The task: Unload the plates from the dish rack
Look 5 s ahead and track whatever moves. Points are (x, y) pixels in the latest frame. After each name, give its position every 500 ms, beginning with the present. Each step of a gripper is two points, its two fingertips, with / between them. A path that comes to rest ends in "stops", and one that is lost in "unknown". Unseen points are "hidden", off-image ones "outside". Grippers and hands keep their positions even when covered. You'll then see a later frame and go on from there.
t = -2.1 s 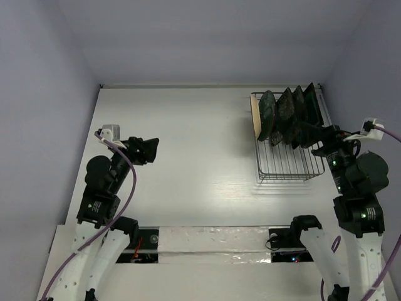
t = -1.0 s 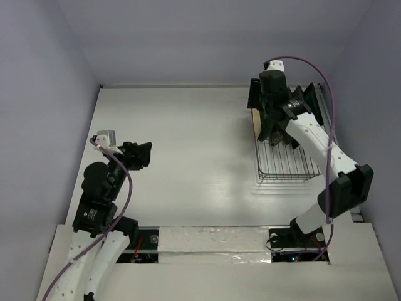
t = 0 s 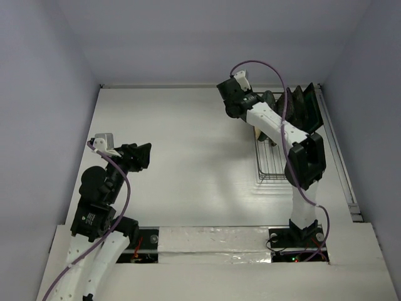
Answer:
round tan bird plate: (255, 116) (243, 105) (225, 127) (206, 174) (200, 180) stops
right gripper: (252, 109)/(256, 108) (243, 98)/(248, 98) (232, 117)/(237, 118) (216, 162)/(221, 165) (211, 169)/(215, 172) (212, 169)/(216, 172) (219, 168)/(223, 173) (237, 147)/(242, 151) (262, 113)/(272, 114) (263, 113)/(268, 113) (265, 104)/(269, 105)

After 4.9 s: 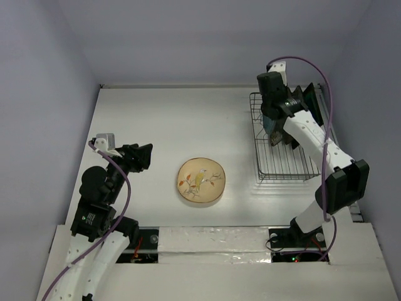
round teal plate: (269, 108) (239, 112) (205, 168) (200, 172) (202, 176) stops
right gripper: (266, 102)/(271, 102) (258, 114)/(262, 117) (221, 162)/(225, 164) (215, 166)/(219, 169) (216, 172)/(221, 175) (224, 169)/(229, 174) (256, 120)/(261, 129) (283, 106)/(292, 108) (281, 107)/(289, 108) (281, 107)/(286, 108) (287, 98)/(291, 100)

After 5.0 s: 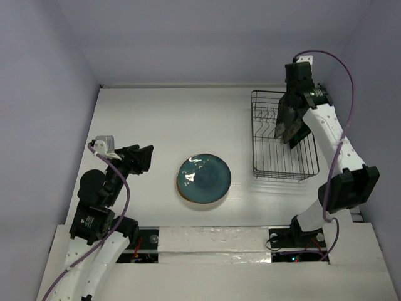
square black floral plate: (286, 110) (232, 96) (184, 114) (170, 125) (167, 130) (168, 132) stops
square black floral plate: (293, 115) (293, 115) (293, 115) (293, 115) (293, 115) (293, 115) (293, 115) (293, 115) (293, 115) (293, 115) (294, 107)
right gripper: (287, 98)/(291, 100) (247, 79)/(251, 80) (197, 106)/(201, 109) (181, 117)/(185, 120) (178, 121)/(182, 124) (181, 123)/(188, 126) (268, 101)/(278, 105) (290, 108)/(301, 109) (293, 104)/(301, 105) (294, 104)/(299, 105) (291, 98)/(295, 99)

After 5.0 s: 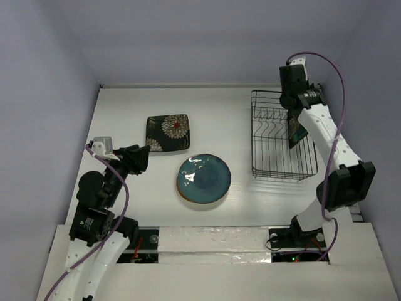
square black floral plate: (294, 107) (265, 92) (186, 121) (168, 127) (167, 130) stops
square green plate with dark rim: (304, 116) (304, 116) (304, 116) (304, 116) (304, 116) (304, 116) (304, 116) (304, 116) (304, 117) (302, 112) (297, 94)
left gripper: (150, 145)/(138, 145) (150, 145)/(138, 145) (150, 145)/(138, 145) (150, 145)/(138, 145) (150, 145)/(138, 145) (149, 145)/(138, 145) (150, 148)/(138, 147) (151, 152)/(139, 150) stops
right gripper: (291, 98)/(295, 99) (283, 85)/(288, 88) (203, 117)/(207, 121) (186, 126)/(190, 130) (182, 127)/(186, 132) (187, 122)/(189, 129) (284, 108)/(289, 116) (305, 108)/(316, 111) (309, 108)/(315, 109) (309, 103)/(314, 104) (304, 85)/(309, 87)

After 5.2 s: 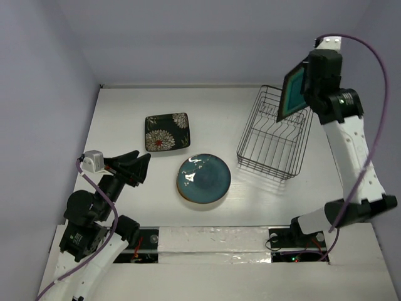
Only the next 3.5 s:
square green plate with dark rim: (295, 87) (229, 104) (165, 130) (160, 128) (164, 128) (166, 130) stops
left gripper: (150, 154)/(138, 151) (148, 151)/(135, 150) (145, 149)/(132, 149) (146, 149)/(133, 149) (147, 149)/(134, 149) (149, 149)/(134, 149) (154, 149)/(133, 148) (153, 144)/(131, 144)
right gripper: (303, 78)/(307, 80) (247, 101)/(251, 104) (183, 126)/(187, 130) (178, 127)/(182, 132) (180, 128)/(185, 133) (183, 119)/(193, 130) (227, 113)/(235, 125) (301, 127)/(316, 132)

